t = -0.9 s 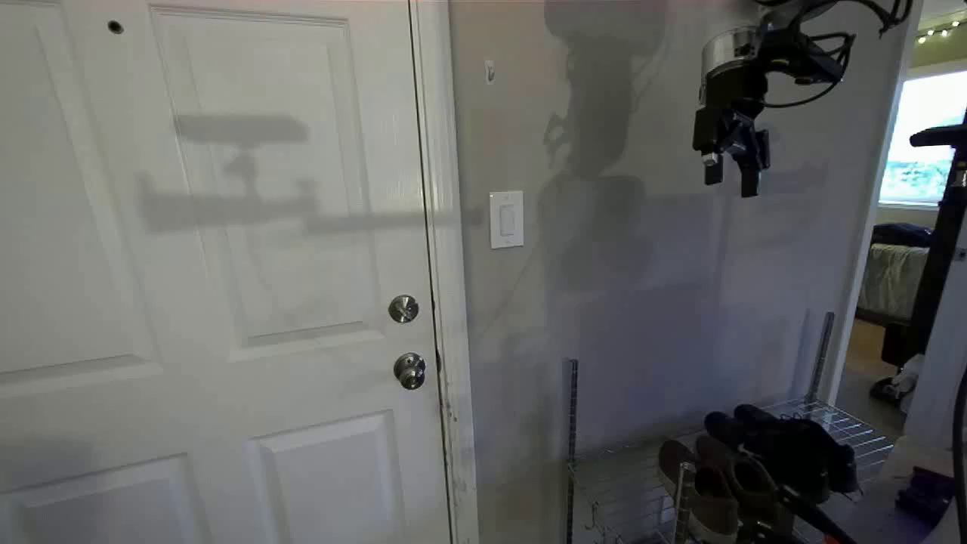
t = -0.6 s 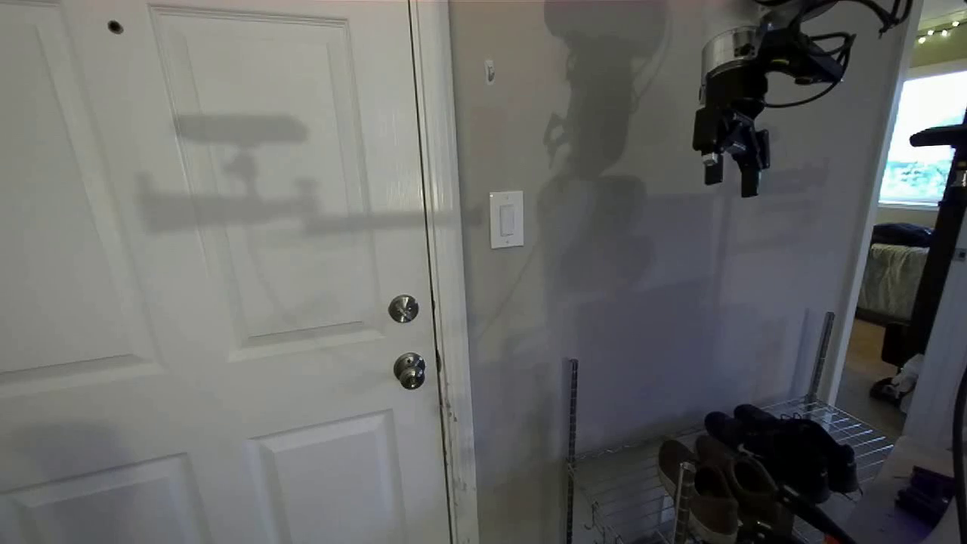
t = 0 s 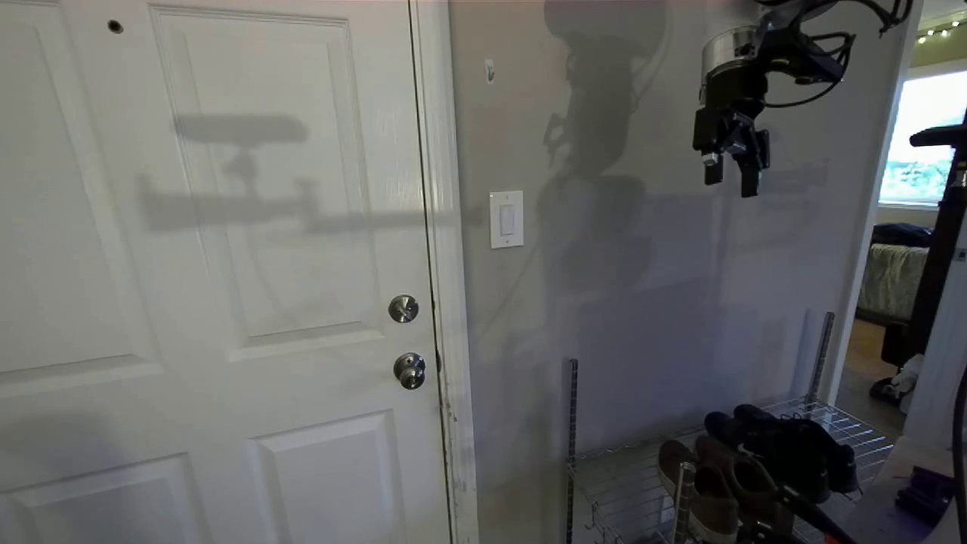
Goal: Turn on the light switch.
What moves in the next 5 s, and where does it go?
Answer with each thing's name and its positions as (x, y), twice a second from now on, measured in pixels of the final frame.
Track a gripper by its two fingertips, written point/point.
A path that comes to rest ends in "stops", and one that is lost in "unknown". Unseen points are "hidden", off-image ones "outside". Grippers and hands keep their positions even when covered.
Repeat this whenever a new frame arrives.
gripper: (750, 196)/(715, 185) (733, 218)/(699, 214) (689, 242)/(659, 244) (660, 249)/(631, 254) (641, 250)/(612, 257) (618, 245)/(588, 251) (614, 239)/(583, 244) (600, 249)/(569, 254) (587, 239)/(555, 240) (571, 233)/(535, 232) (558, 232)/(520, 232)

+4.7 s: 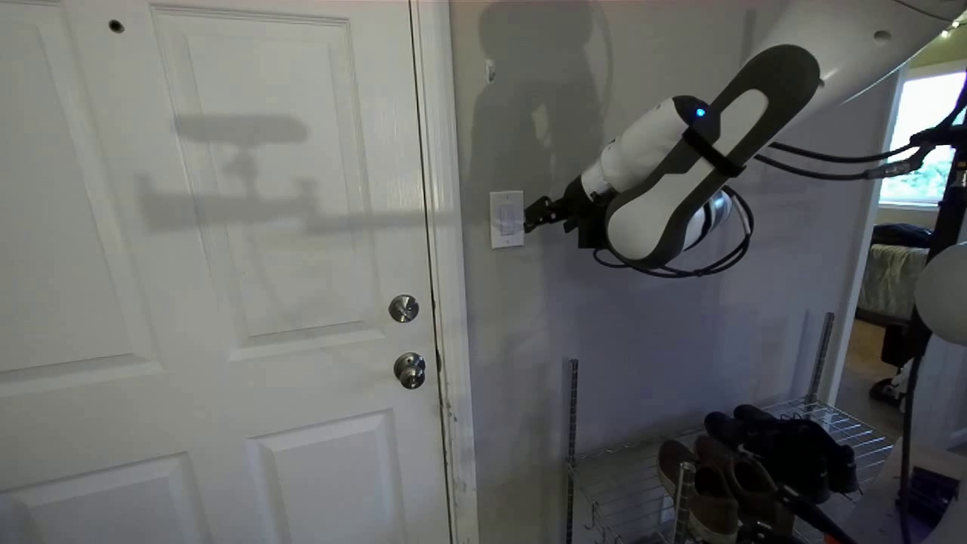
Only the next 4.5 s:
gripper: (563, 229)/(527, 228) (554, 234)/(516, 234) (551, 220)/(513, 218) (556, 216)/(519, 215) (553, 214)/(516, 214) (545, 215)/(508, 215) (547, 211)/(510, 212) (540, 211)/(503, 212) (565, 211)/(527, 212) (581, 238)/(541, 237)

